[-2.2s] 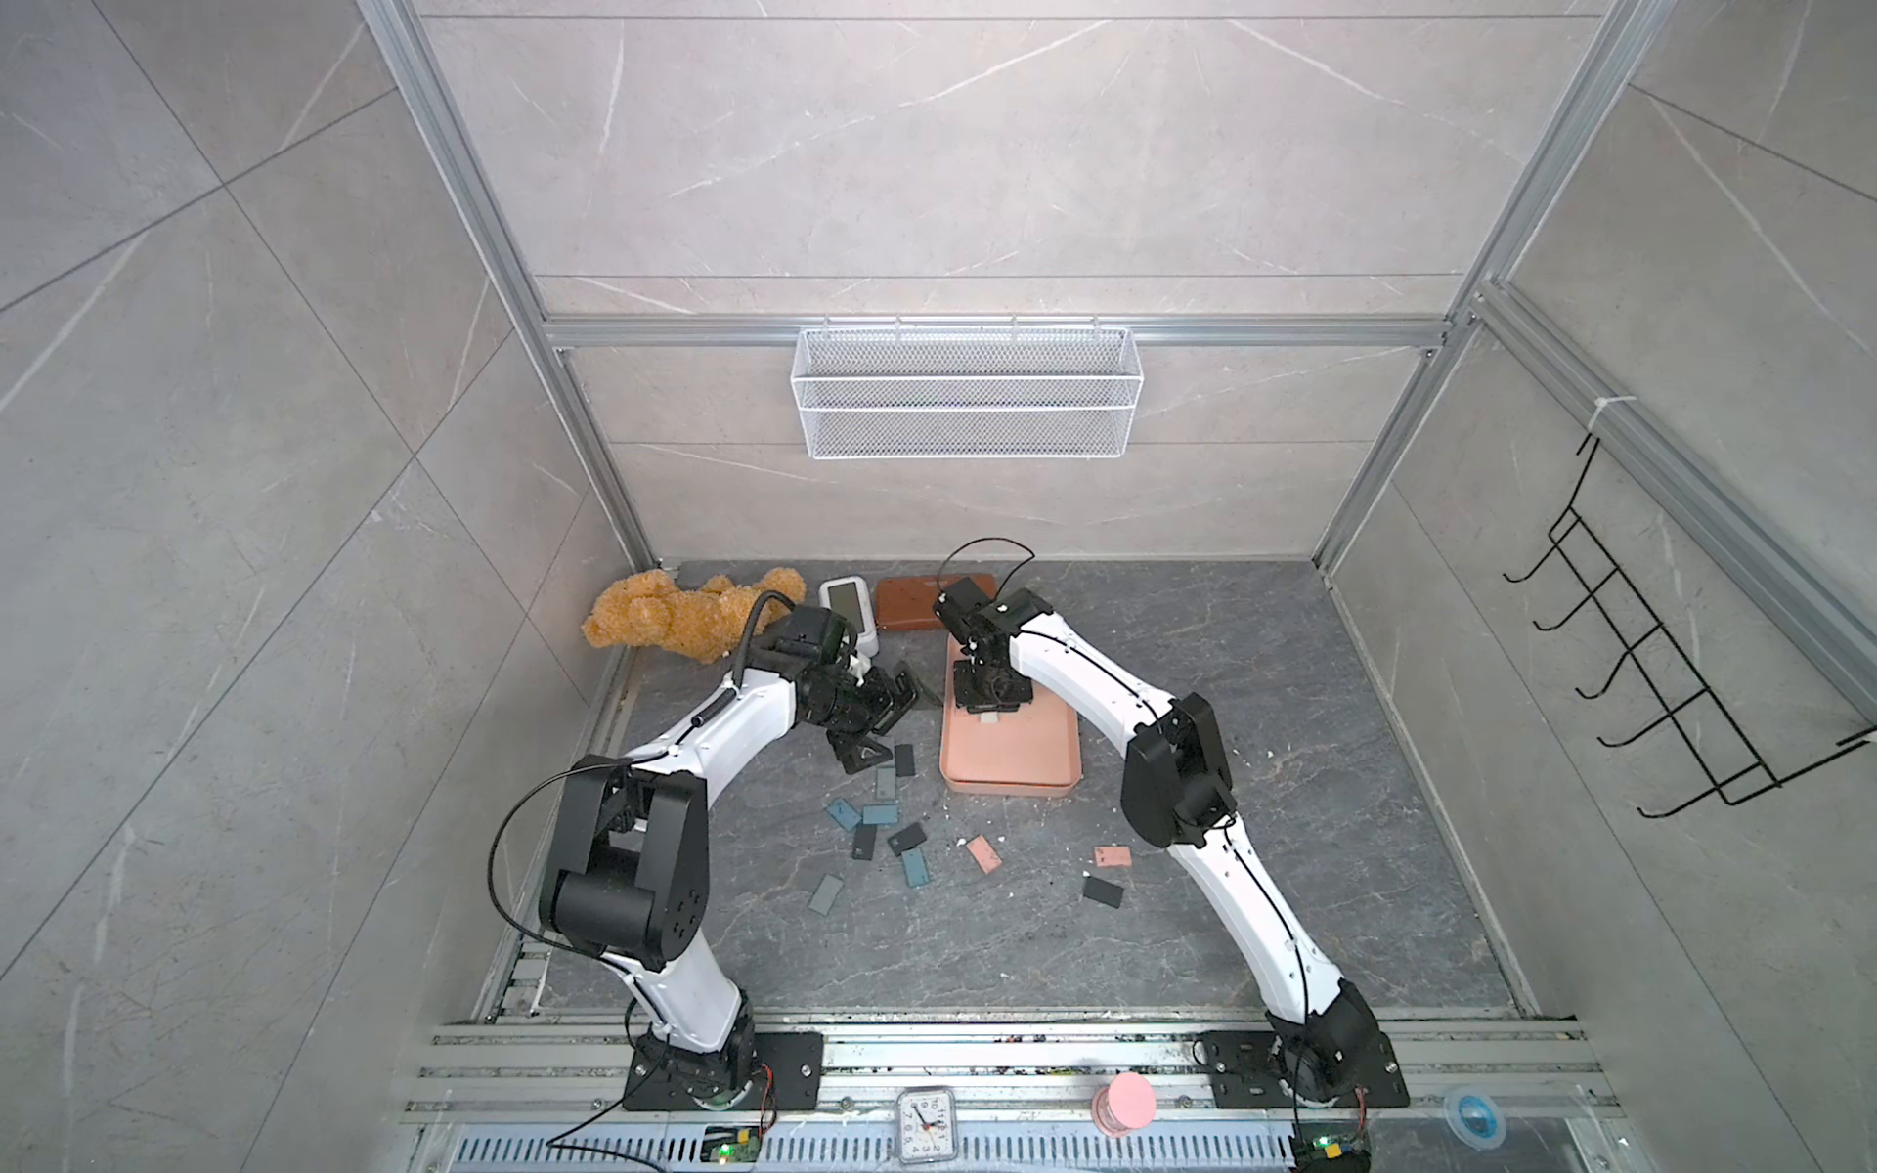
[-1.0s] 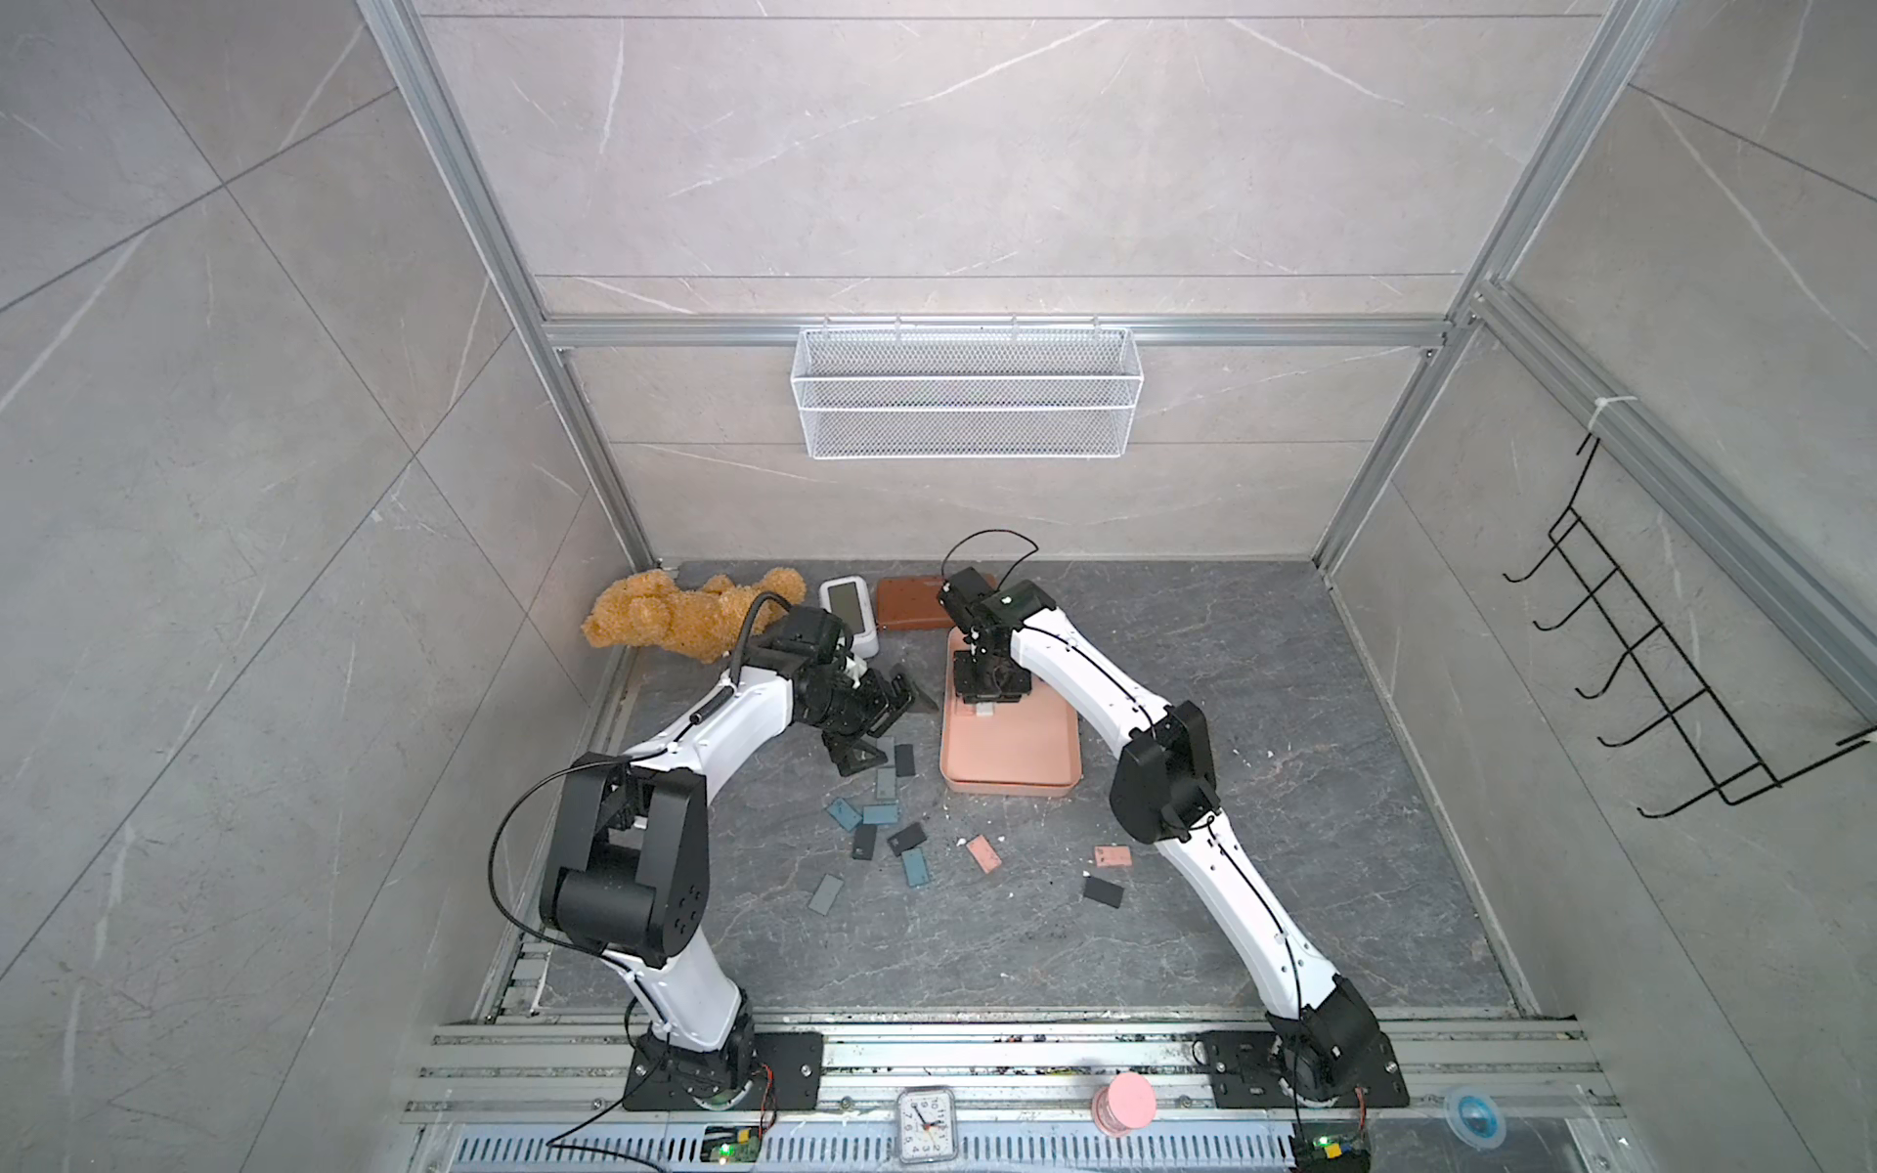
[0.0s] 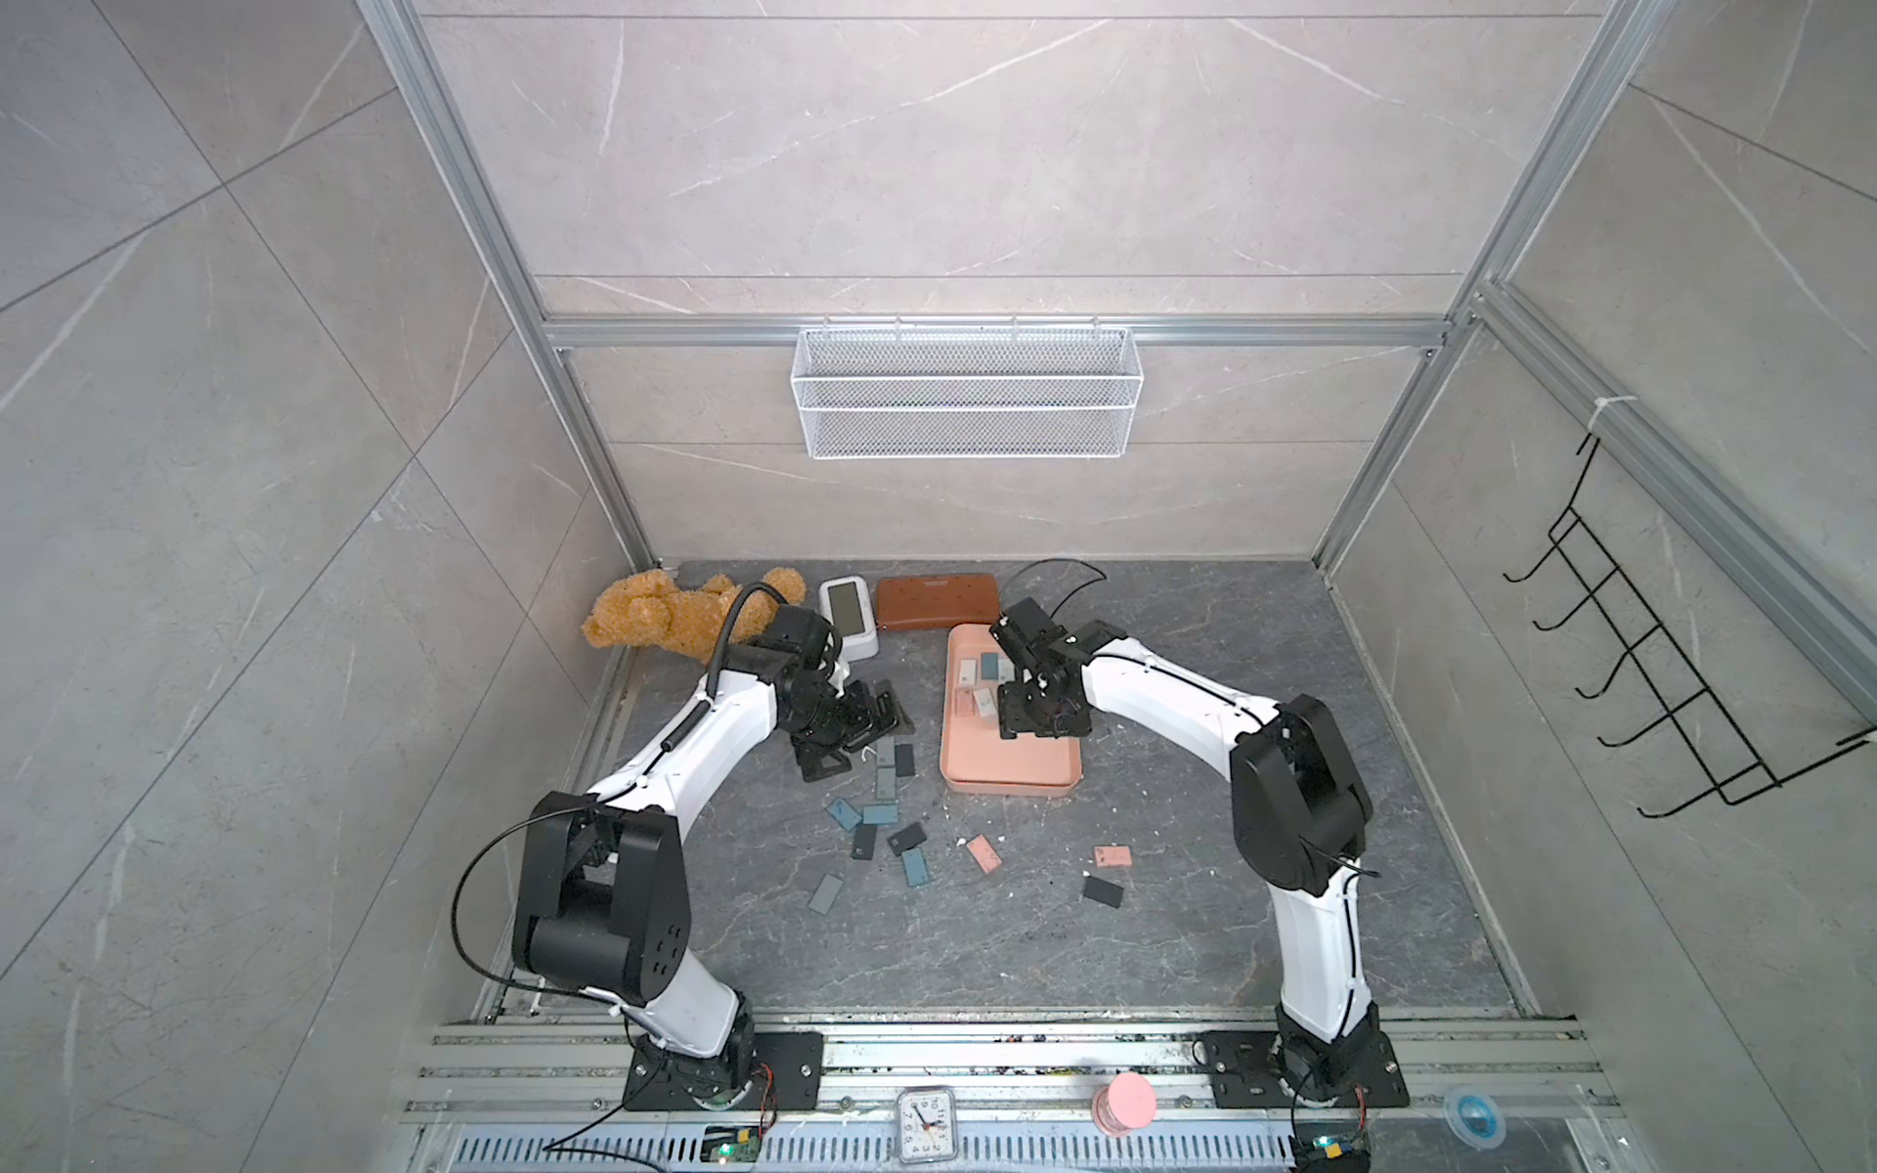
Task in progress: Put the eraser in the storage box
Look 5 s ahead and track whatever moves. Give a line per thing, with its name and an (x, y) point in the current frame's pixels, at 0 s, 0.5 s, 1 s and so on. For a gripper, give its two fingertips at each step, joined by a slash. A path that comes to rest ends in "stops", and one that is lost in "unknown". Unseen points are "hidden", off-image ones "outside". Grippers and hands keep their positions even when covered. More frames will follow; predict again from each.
robot's left gripper: (852, 765)/(911, 729) (803, 850)/(870, 821) (798, 875)/(857, 856) (797, 898)/(853, 884) (812, 907)/(858, 899) (836, 904)/(859, 898) (839, 891)/(856, 888) (875, 763)/(889, 760) (934, 701)/(948, 699) (992, 690)/(1004, 689) (1002, 697)/(1015, 696)
robot's right gripper: (1009, 726)/(1058, 725) (989, 768)/(1060, 759) (975, 810)/(1048, 796) (986, 819)/(1061, 806) (1000, 826)/(1075, 813) (1002, 826)/(1077, 813) (1007, 818)/(1082, 806) (1045, 777)/(1120, 778) (1069, 746)/(1141, 759) (1090, 735)/(1160, 758) (1098, 739)/(1167, 762)

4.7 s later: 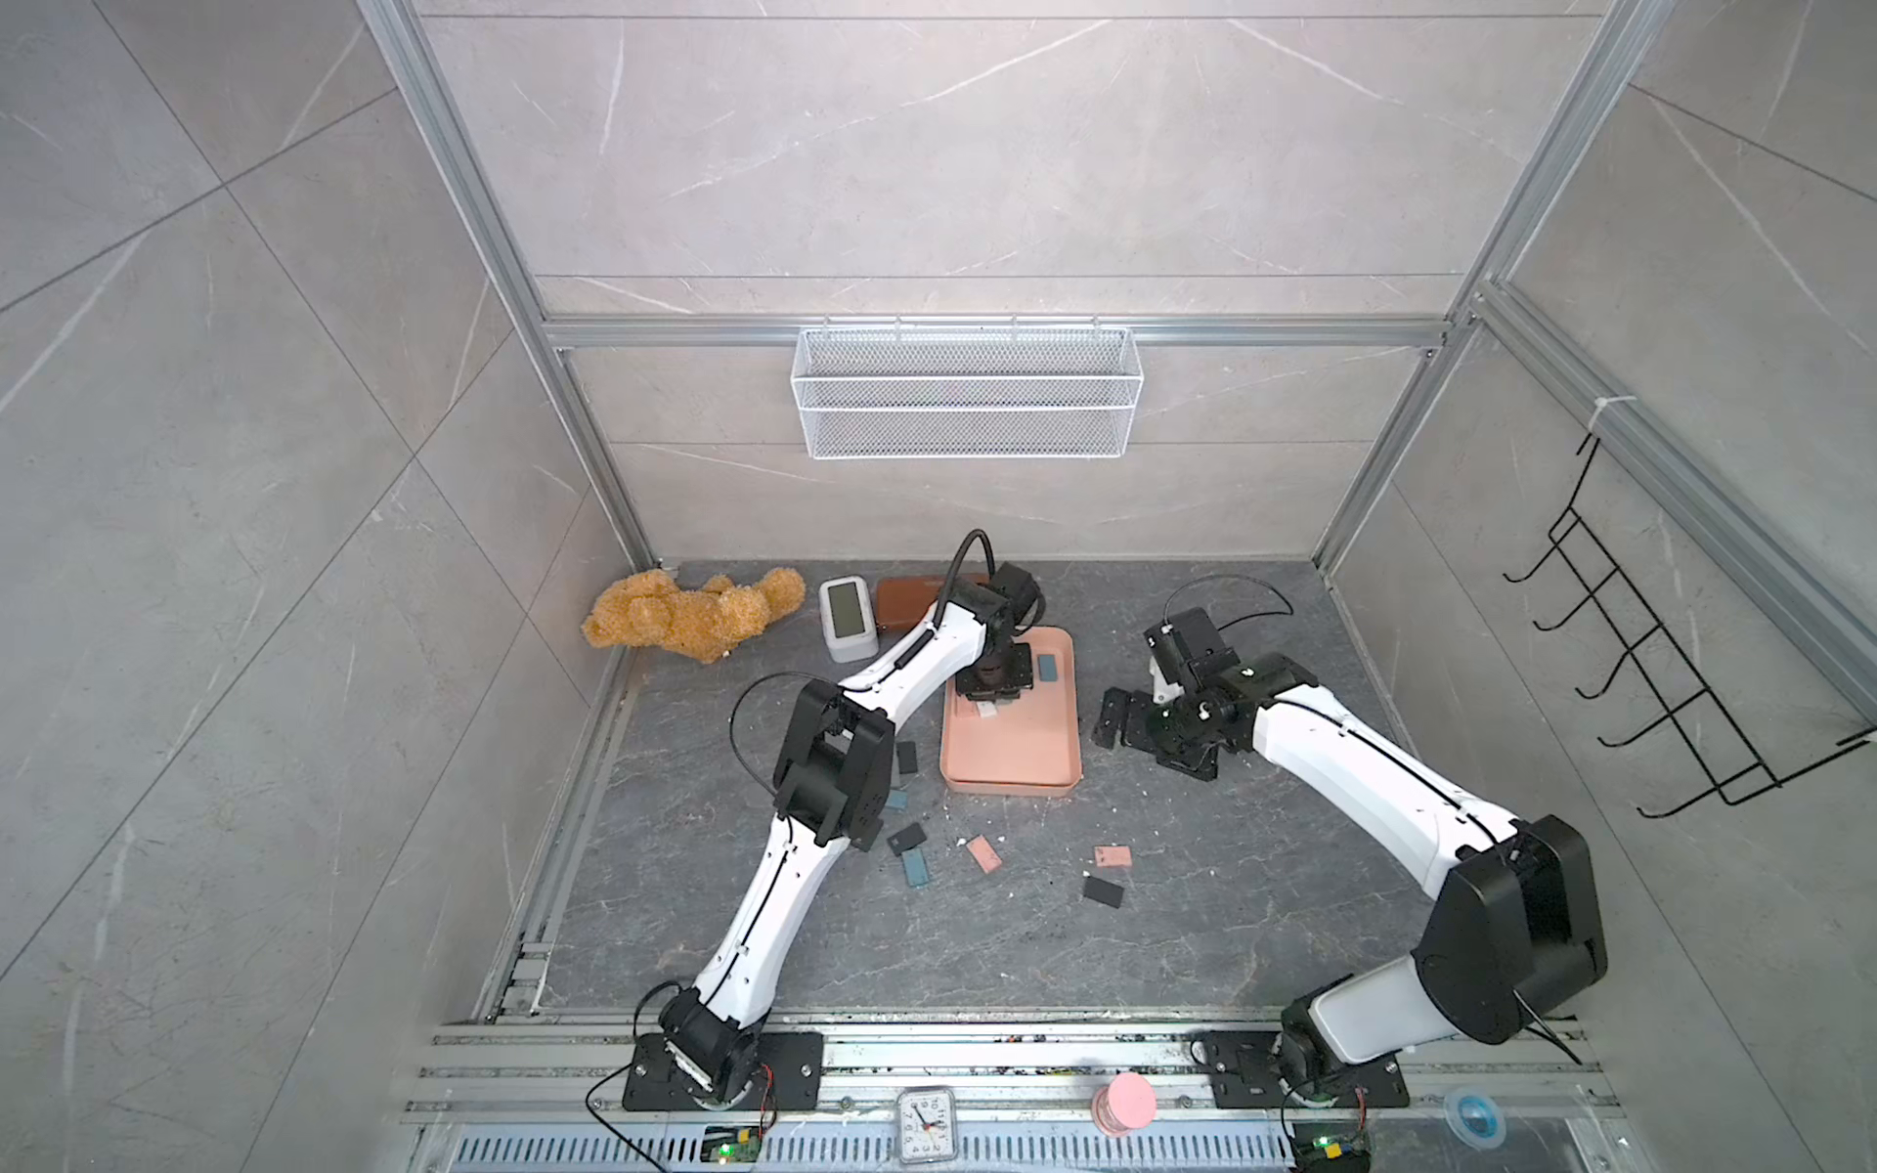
robot's left gripper: (998, 696)/(1010, 695) (1005, 697)/(1017, 695) (1008, 702)/(1020, 700) (1007, 703)/(1022, 701) (1007, 705)/(1022, 702) (1007, 710)/(1025, 707) (1005, 714)/(1028, 710) (1005, 713)/(1031, 709) (998, 685)/(1046, 674) (966, 734)/(1033, 709) (967, 768)/(1033, 739)
robot's right gripper: (1094, 736)/(1163, 760) (1099, 739)/(1168, 762) (1100, 744)/(1169, 768) (1100, 749)/(1170, 773) (1101, 752)/(1170, 775) (1100, 752)/(1170, 776) (1100, 753)/(1170, 777) (1101, 752)/(1170, 776) (1117, 789)/(1189, 811) (1100, 863)/(1176, 869) (1108, 915)/(1186, 915)

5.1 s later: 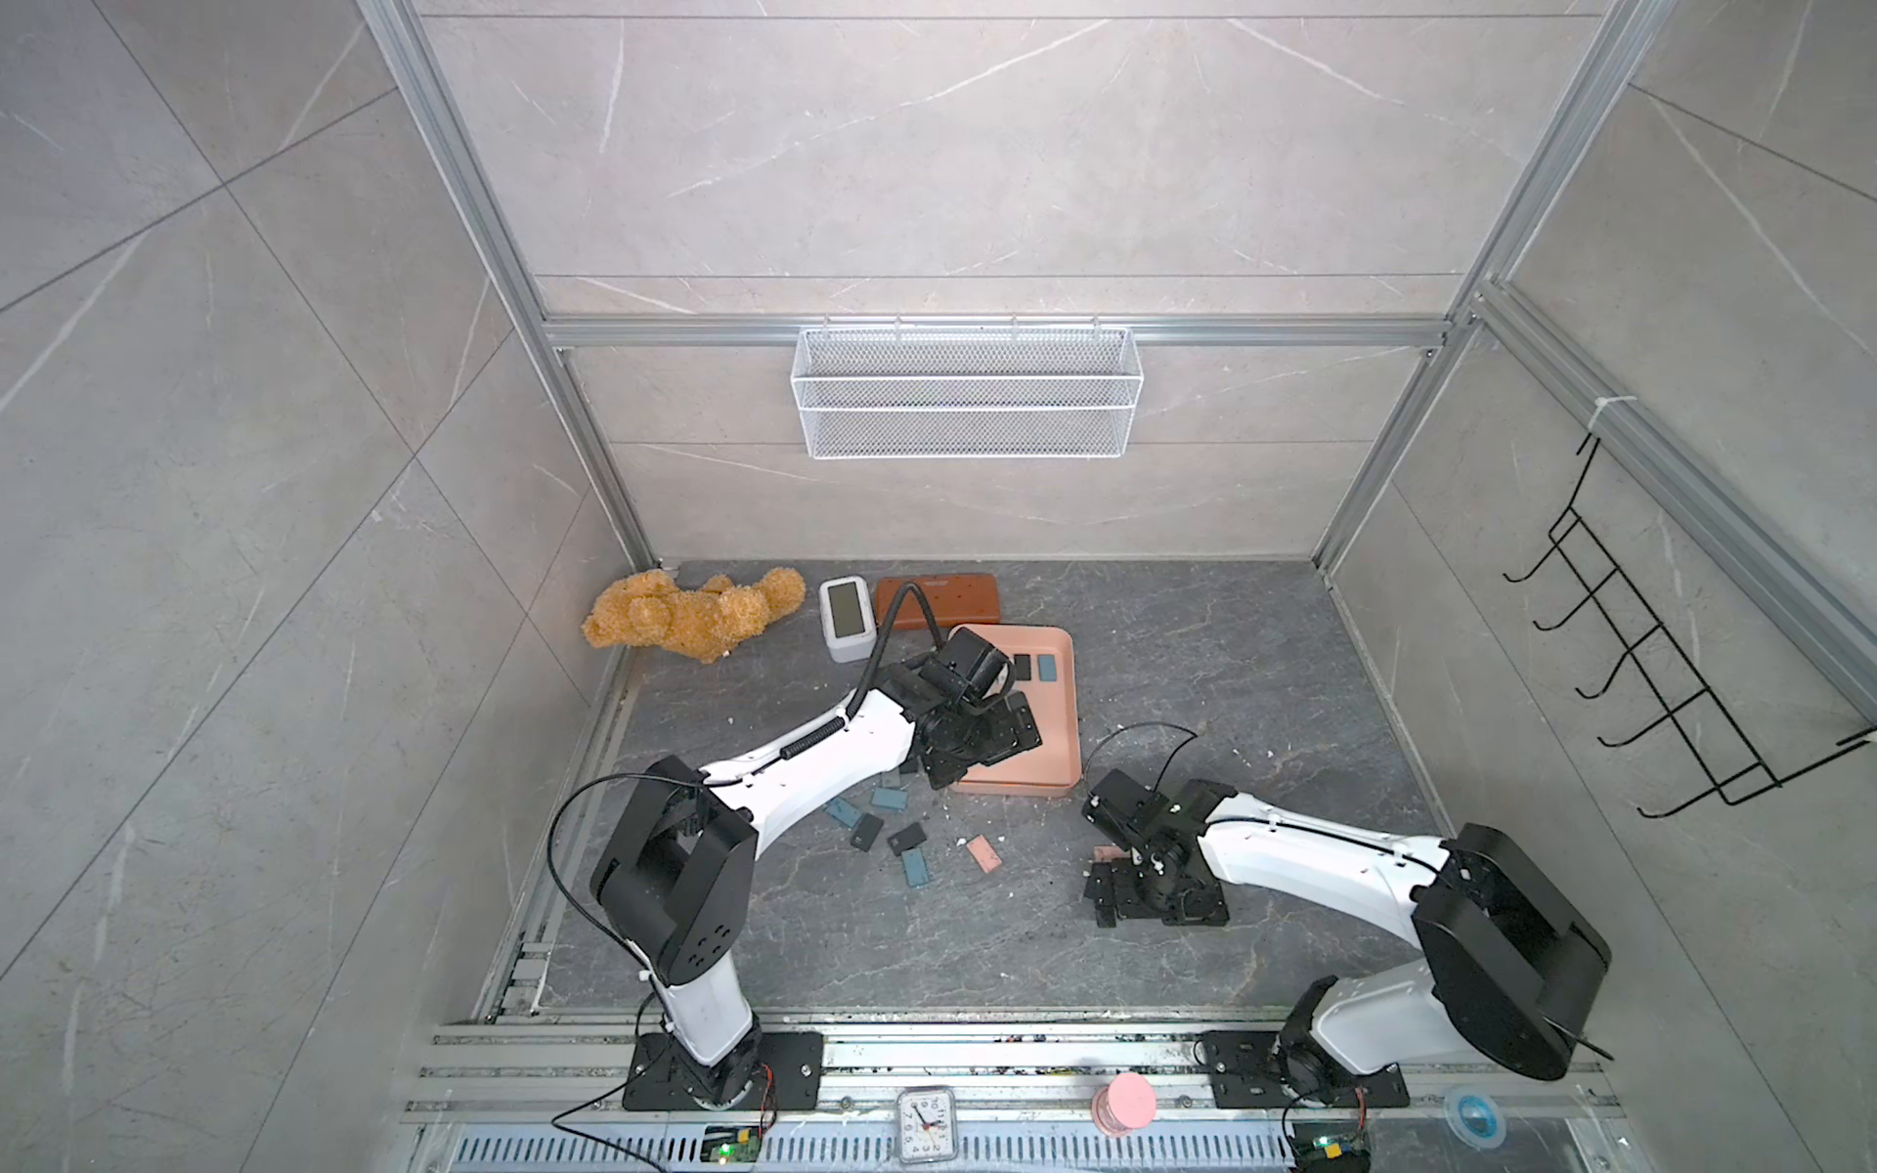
black eraser: (1103, 891) (1109, 883) hidden hidden hidden (1082, 839) stops
robot's left gripper: (969, 767)/(1035, 737) (969, 767)/(1035, 737) (972, 769)/(1038, 740) (965, 773)/(1033, 744) (951, 772)/(1019, 740) (930, 770)/(995, 736) (929, 775)/(994, 740) (930, 790)/(992, 749) (907, 764)/(967, 726) (903, 756)/(962, 722) (903, 772)/(960, 736)
robot's right gripper: (1108, 916)/(1187, 916) (1098, 895)/(1175, 897) (1109, 868)/(1178, 876) (1084, 854)/(1149, 865) (1037, 851)/(1098, 863) (1034, 843)/(1097, 848) (1047, 853)/(1105, 850) (1060, 842)/(1093, 837) (1071, 817)/(1095, 817) (1061, 826)/(1096, 827) (1062, 834)/(1097, 835)

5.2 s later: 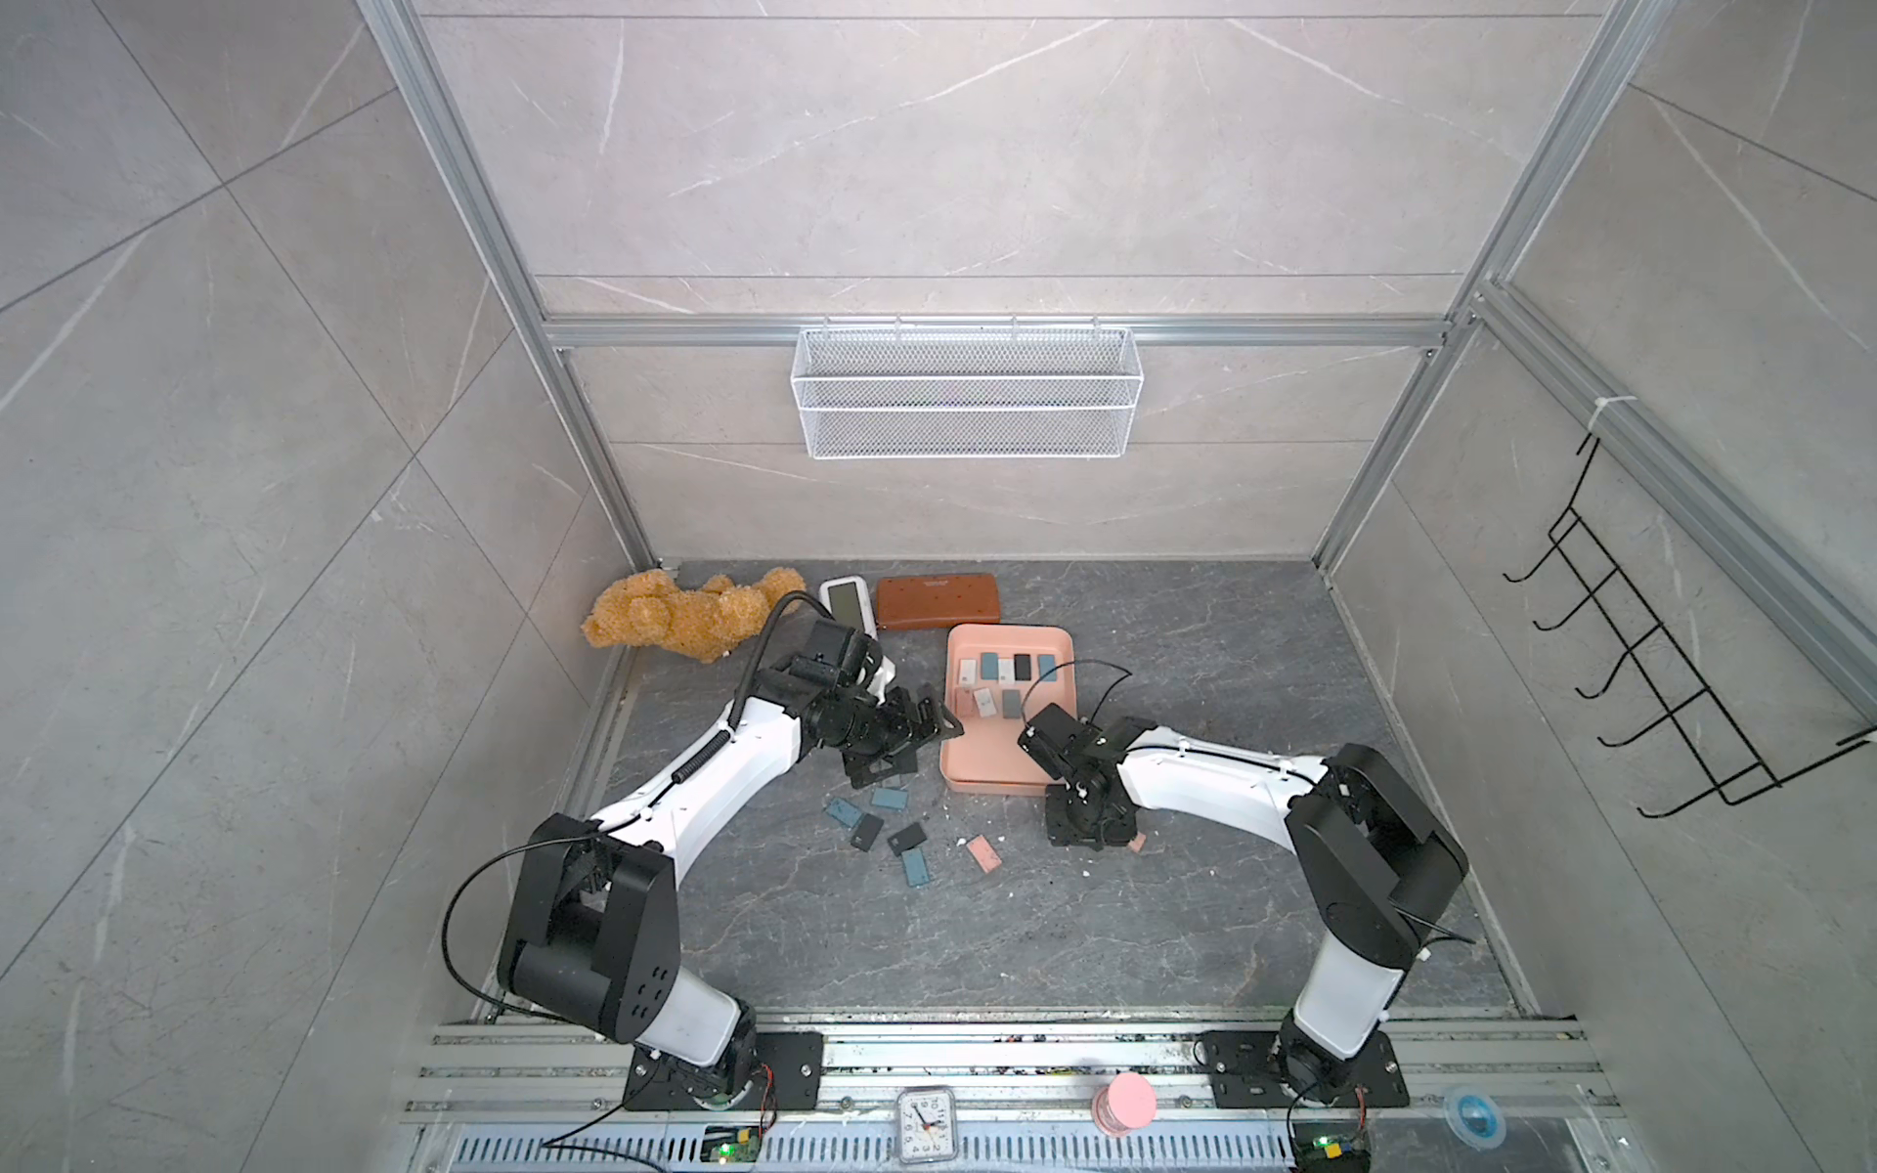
black eraser: (1085, 836) (1085, 836) (1085, 836) (1084, 835) (1075, 816) (1042, 743) (1033, 707) stops
robot's left gripper: (905, 765)/(961, 730) (906, 766)/(961, 731) (908, 771)/(963, 735) (909, 771)/(964, 735) (914, 760)/(969, 724) (920, 733)/(974, 697) (915, 730)/(968, 693) stops
robot's right gripper: (1062, 834)/(1098, 834) (1060, 830)/(1096, 830) (1058, 831)/(1095, 830) (1061, 833)/(1082, 833) (1069, 813)/(1085, 813) (1028, 728)/(1044, 729) (1029, 698)/(1043, 699) stops

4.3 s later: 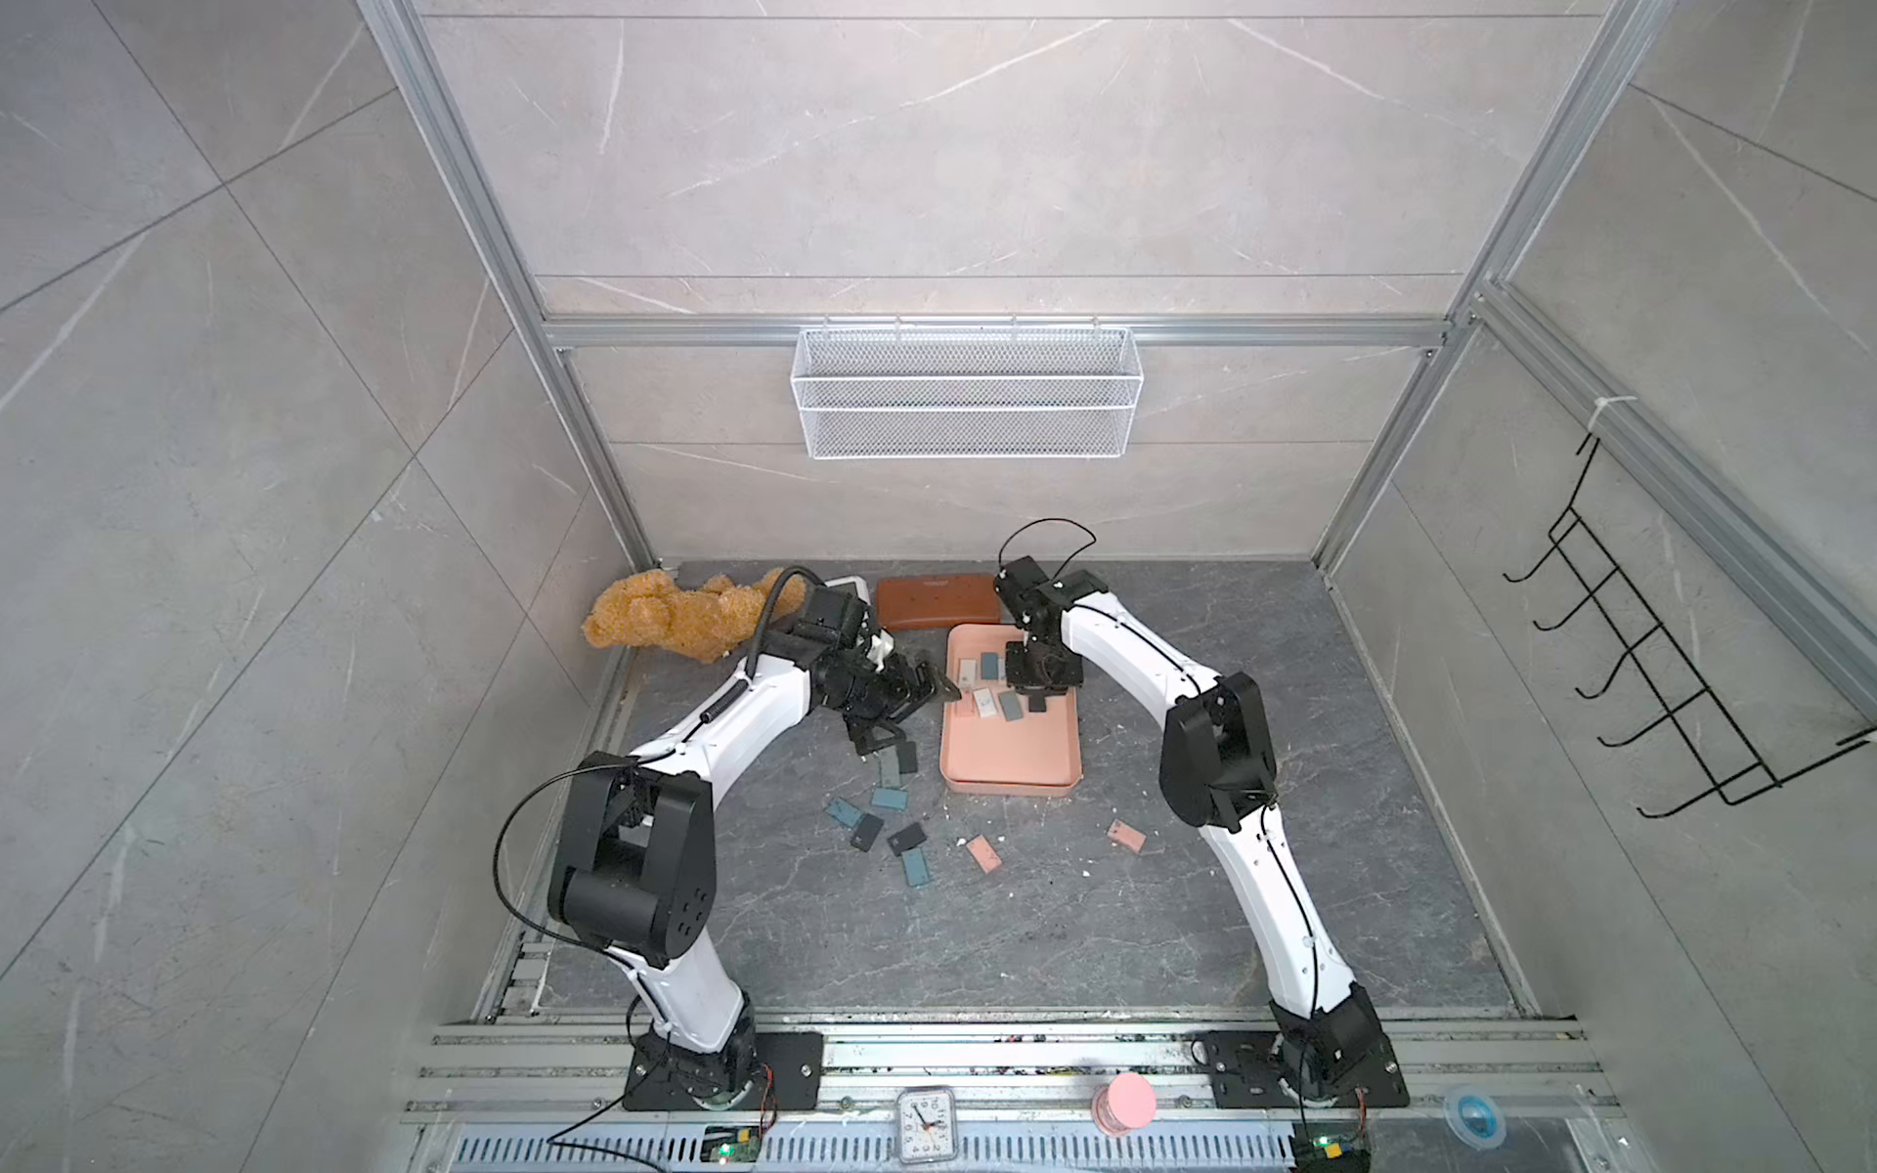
robot's left gripper: (907, 735)/(958, 695) (907, 736)/(958, 697) (907, 736)/(958, 697) (907, 736)/(958, 697) (905, 738)/(957, 700) (874, 762)/(934, 730) (819, 805)/(882, 778) (825, 816)/(878, 780) (830, 812)/(878, 780) (827, 803)/(865, 782) (824, 819)/(862, 803)
robot's right gripper: (1029, 692)/(1043, 692) (1028, 692)/(1044, 693) (1021, 697)/(1043, 698) (1015, 699)/(1039, 702) (1005, 698)/(1028, 703) (1005, 688)/(1036, 694) (977, 725)/(1036, 725) (943, 774)/(1012, 765) stops

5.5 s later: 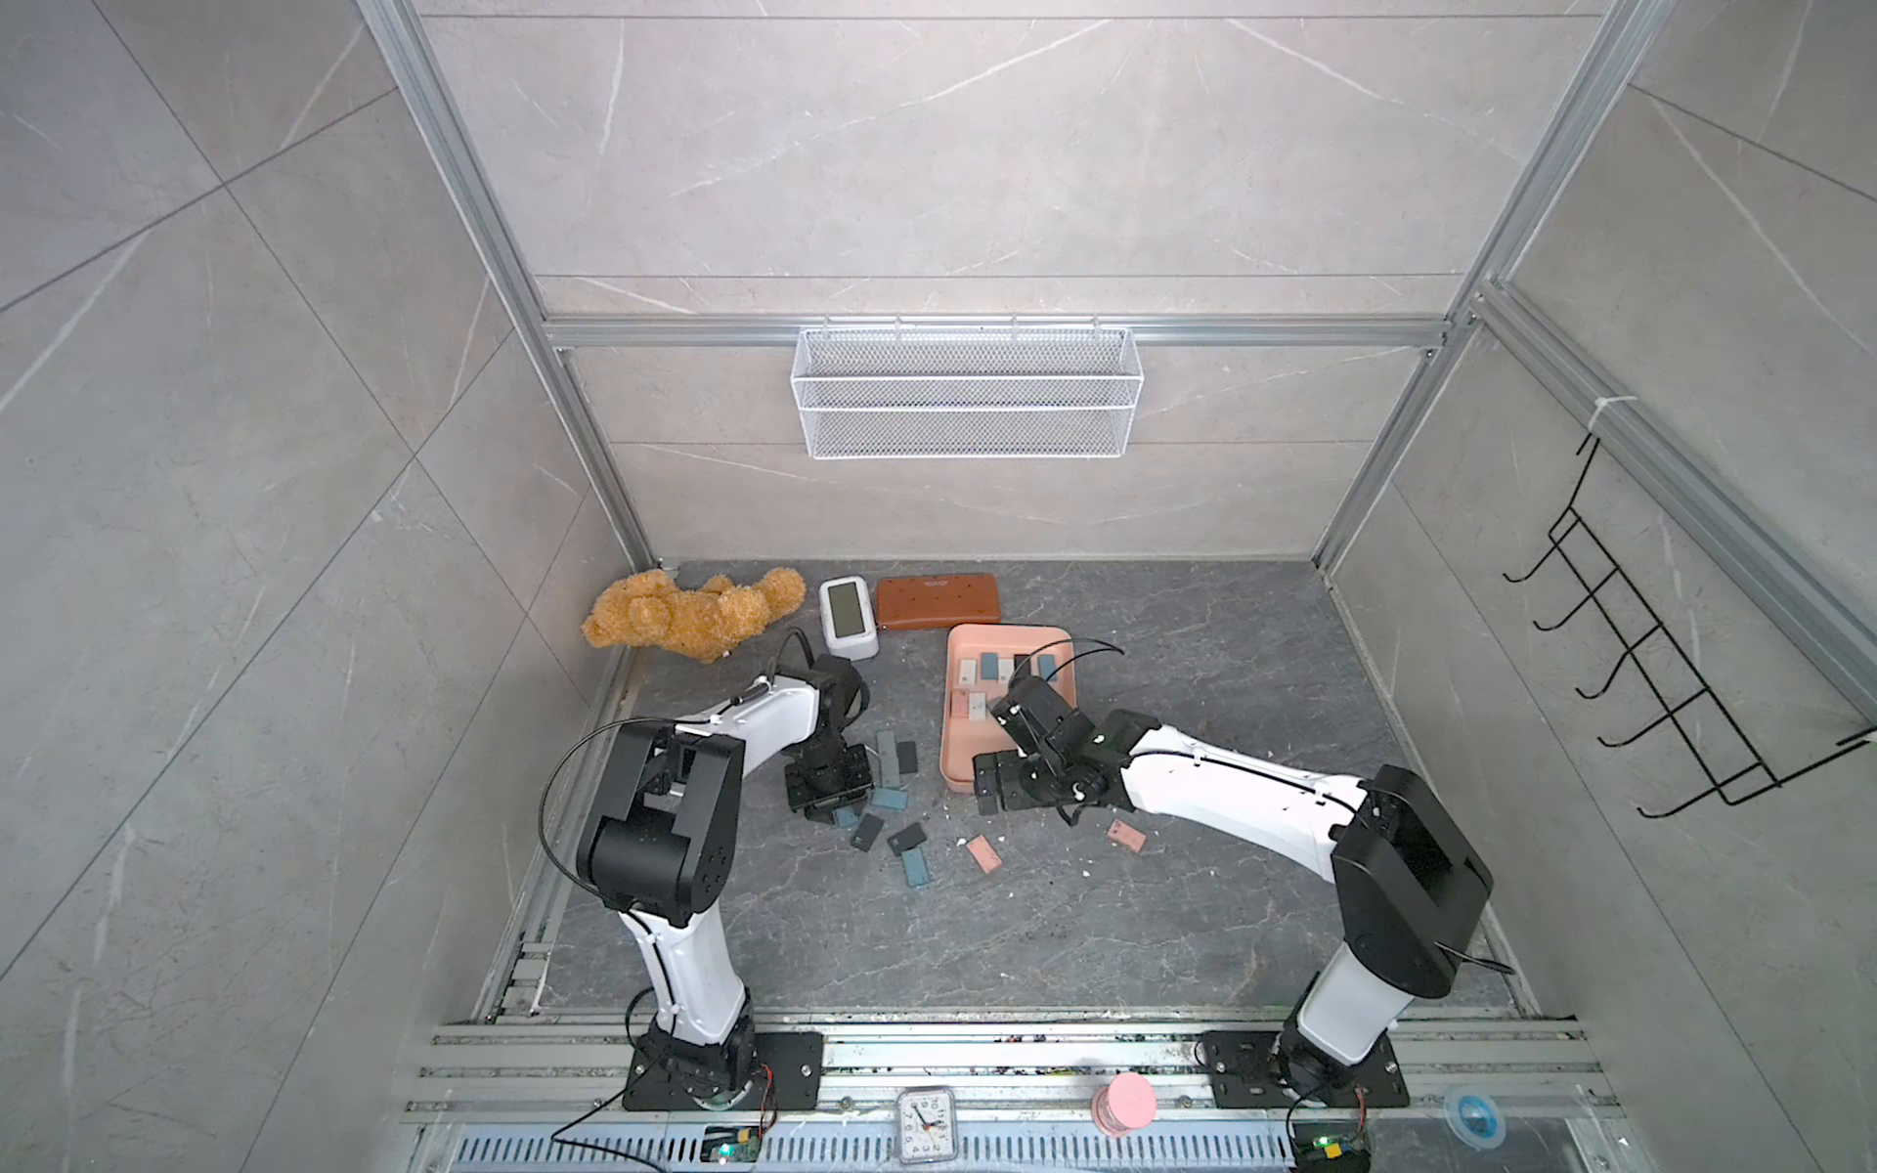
blue eraser: (845, 809) (847, 786) hidden hidden hidden hidden (1044, 701) stops
robot's left gripper: (834, 822)/(858, 814) (839, 814)/(854, 810) (869, 722)/(882, 718) (965, 684)/(978, 679) (1033, 688)/(1044, 684) (1045, 703)/(1056, 699) (1043, 705)/(1057, 700) (1039, 709)/(1062, 701) (1036, 709)/(1074, 693) (1033, 673)/(1088, 648) (984, 717)/(1048, 688)
robot's right gripper: (977, 789)/(1046, 781) (981, 778)/(1052, 770) (1040, 730)/(1110, 744) (1078, 712)/(1144, 742) (1088, 733)/(1153, 765) (1100, 740)/(1166, 773) (1105, 741)/(1172, 774) (1104, 742)/(1170, 772) (1107, 742)/(1175, 769) (1135, 777)/(1209, 790) (1125, 834)/(1200, 836)

